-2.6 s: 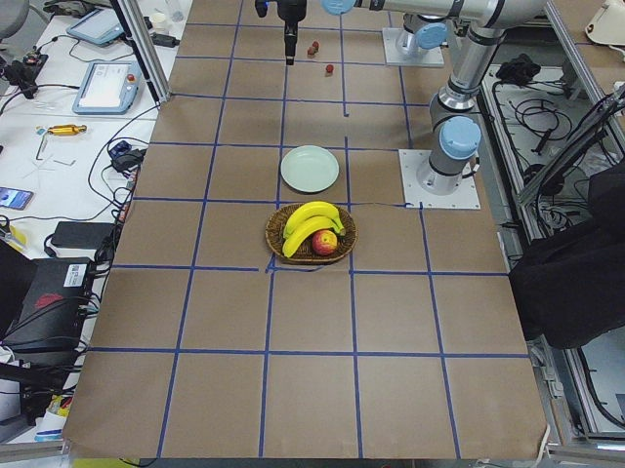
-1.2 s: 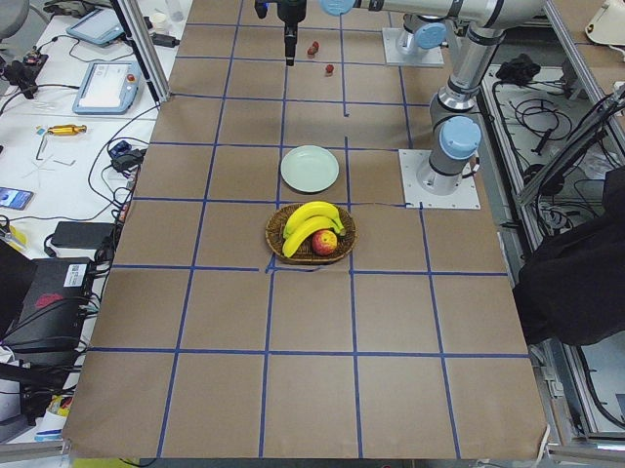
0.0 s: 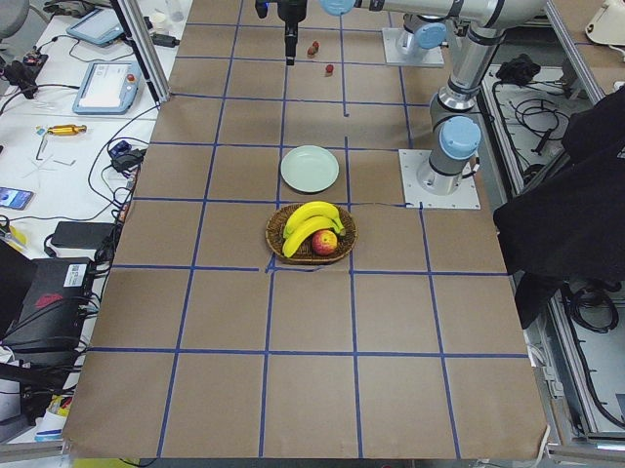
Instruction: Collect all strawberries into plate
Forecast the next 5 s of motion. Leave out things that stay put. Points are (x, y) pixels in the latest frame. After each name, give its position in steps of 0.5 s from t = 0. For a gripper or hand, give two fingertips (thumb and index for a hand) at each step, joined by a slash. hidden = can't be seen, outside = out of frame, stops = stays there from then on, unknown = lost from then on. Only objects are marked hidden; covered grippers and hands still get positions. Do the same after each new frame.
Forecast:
robot's left gripper: (290, 67)/(291, 47) (290, 67)/(291, 48) (290, 67)/(291, 48) (291, 68)/(291, 48) (293, 70)/(293, 51) (294, 71)/(295, 51) (295, 71)/(296, 52) (297, 74)/(297, 55) stops
robot's right gripper: outside outside outside outside outside (292, 1)/outside (292, 2)/outside (294, 10)/outside (304, 32)/(305, 20) (315, 48)/(315, 36) (320, 49)/(316, 38)

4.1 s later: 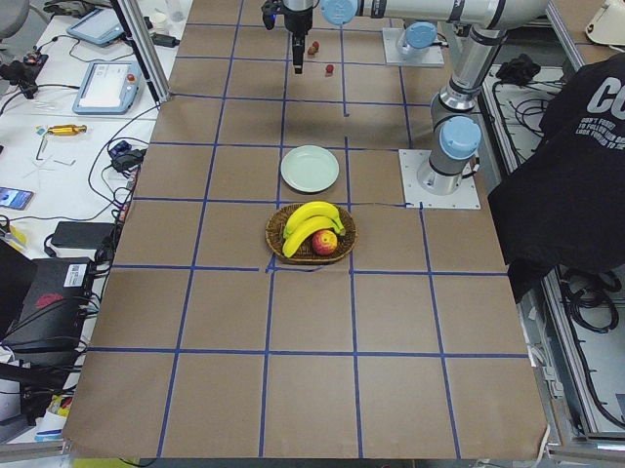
red strawberry: (315, 46) (315, 46) (315, 46) (315, 46) (315, 45) (312, 43) (310, 40) (308, 37) hidden hidden (294, 106)
robot's right gripper: (307, 39)/(308, 27) (317, 48)/(316, 37) (320, 51)/(315, 40) (319, 53)/(313, 44) (321, 54)/(314, 46) (320, 53)/(317, 49) (317, 51)/(314, 48) (308, 42)/(306, 38) (298, 53)/(298, 49) (296, 81)/(297, 76) (293, 107)/(294, 102)

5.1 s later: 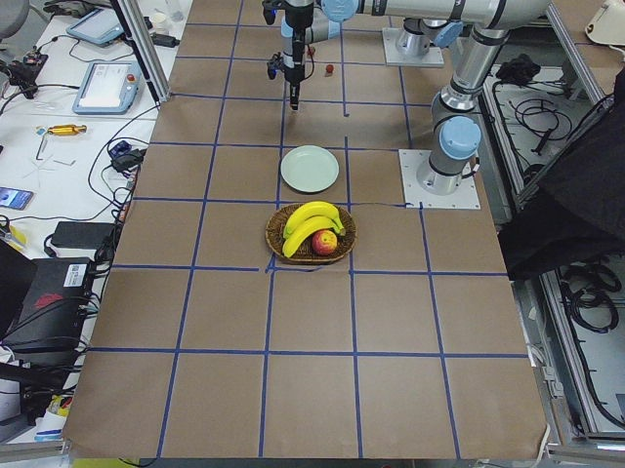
red strawberry: (311, 52) (311, 52) (311, 52) (311, 52) (311, 52) (311, 52) (311, 52) (309, 58) (307, 73) (304, 88) (303, 101)
robot's right gripper: (295, 109)/(296, 104) (300, 111)/(301, 101) (294, 87)/(296, 74) (291, 58)/(291, 44) (296, 47)/(296, 35) (310, 58)/(310, 46) (313, 58)/(312, 48) (311, 55)/(310, 50) (297, 61)/(297, 56) (304, 88)/(305, 83) (306, 110)/(306, 106)

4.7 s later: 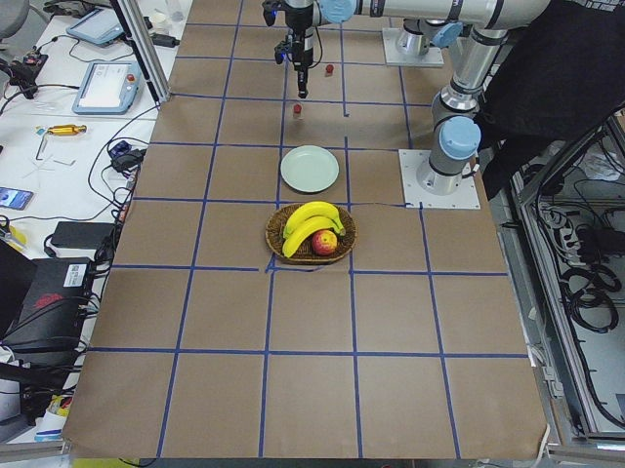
red strawberry: (303, 94) (303, 105) (304, 116) stops
human hand: outside outside outside outside outside outside outside (514, 153)/(517, 158) (515, 203)/(519, 209) (516, 253)/(520, 261) outside
robot's right gripper: (304, 98)/(305, 93) (306, 115)/(307, 111) (306, 122)/(306, 117) (306, 123)/(306, 114) (306, 105)/(307, 92) (307, 76)/(307, 62) (313, 65)/(310, 51) (318, 71)/(315, 58) (326, 75)/(323, 61) (330, 75)/(328, 65) (333, 75)/(331, 68)

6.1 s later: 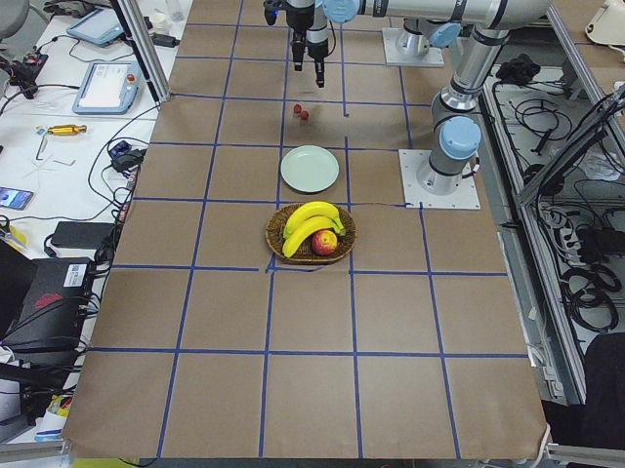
red strawberry: (320, 84) (314, 102) (307, 119) (303, 123) stops
robot's right gripper: (322, 86)/(322, 82) (317, 110)/(317, 105) (309, 124)/(310, 119) (309, 127)/(311, 120) (308, 123)/(310, 110) (300, 94)/(304, 81) (285, 36)/(290, 24) (289, 5)/outside outside outside outside

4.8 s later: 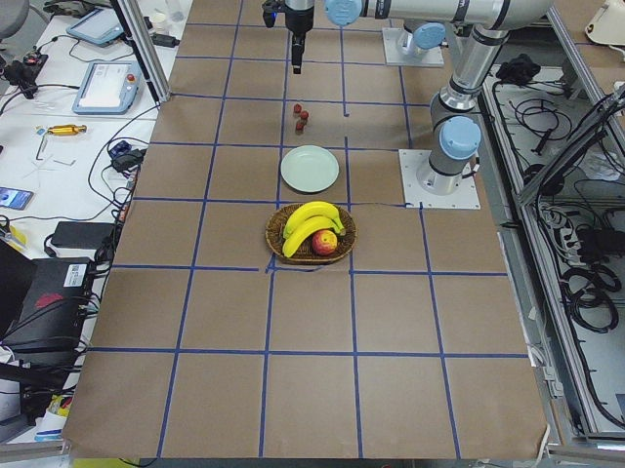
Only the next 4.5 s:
red strawberry: (300, 126) (300, 126) (300, 126) (300, 126) (300, 126) (299, 126) (296, 127) (297, 135) (304, 153) (309, 168)
robot's left gripper: (297, 75)/(300, 57) (295, 89)/(297, 70) (286, 122)/(287, 105) (290, 132)/(290, 117) (295, 133)/(294, 119) (301, 135)/(300, 126) (301, 133)/(301, 127) (293, 138)/(294, 133) (300, 163)/(302, 157) (307, 172)/(309, 163)

